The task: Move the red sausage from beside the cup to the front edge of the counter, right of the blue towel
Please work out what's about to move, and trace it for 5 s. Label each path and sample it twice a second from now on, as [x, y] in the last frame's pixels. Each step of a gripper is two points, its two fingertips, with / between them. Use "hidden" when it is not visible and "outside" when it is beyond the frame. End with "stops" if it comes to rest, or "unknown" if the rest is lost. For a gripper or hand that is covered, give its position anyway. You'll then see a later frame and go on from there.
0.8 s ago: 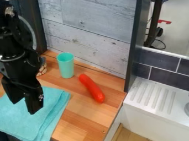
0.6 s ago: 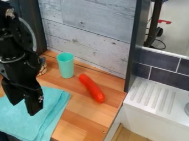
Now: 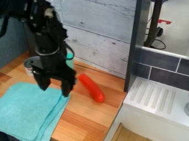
red sausage: [92, 88] [92, 88] [92, 88] [93, 87] [93, 85] [93, 83] [93, 106] [89, 122] [84, 130] [84, 129] [84, 128]
black robot gripper: [44, 90]/[66, 97] [69, 81]/[91, 82] [84, 79]/[105, 79] [85, 90]/[105, 89] [85, 89]/[103, 88] [85, 88]/[101, 88] [84, 111]/[101, 112] [81, 128]/[98, 129] [76, 137]/[93, 138] [72, 123]/[91, 125] [68, 109]/[88, 112]

